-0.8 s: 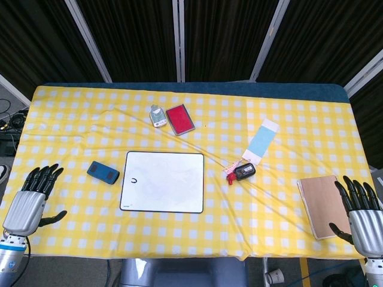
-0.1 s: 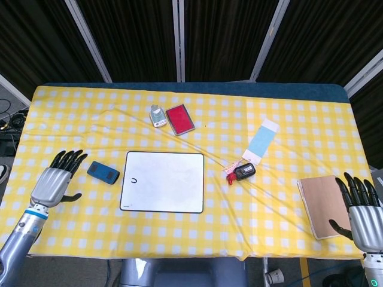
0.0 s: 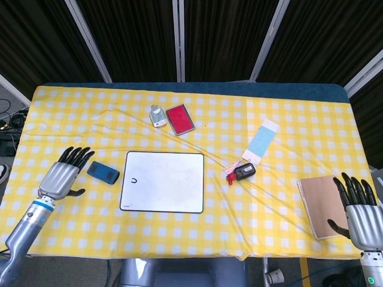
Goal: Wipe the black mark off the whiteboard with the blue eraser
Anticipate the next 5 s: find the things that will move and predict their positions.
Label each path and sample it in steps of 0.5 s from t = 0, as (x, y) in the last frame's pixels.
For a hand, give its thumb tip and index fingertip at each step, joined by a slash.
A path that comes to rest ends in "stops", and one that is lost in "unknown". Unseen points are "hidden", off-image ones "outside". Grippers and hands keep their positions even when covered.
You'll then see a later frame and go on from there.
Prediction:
blue eraser: (103, 173) (103, 173) (104, 172) (111, 173) (138, 179) (144, 186) (143, 182) (148, 186) (149, 185) (145, 181) (154, 191)
left robot hand: (84, 190)/(94, 152) (101, 184)/(116, 161) (105, 182)/(118, 163) (113, 182)/(123, 166) (138, 189)/(150, 173) (144, 195)/(156, 180) (144, 192)/(155, 176) (149, 195)/(159, 179) (150, 194)/(161, 178) (147, 191)/(156, 174) (156, 200)/(165, 184)

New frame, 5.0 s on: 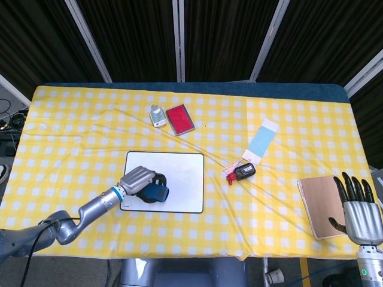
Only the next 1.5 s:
blue eraser: (154, 191) (128, 167) (106, 166) (106, 166)
left robot hand: (156, 200)/(165, 184) (130, 177)/(139, 160) (106, 175)/(116, 143) (94, 176)/(98, 137)

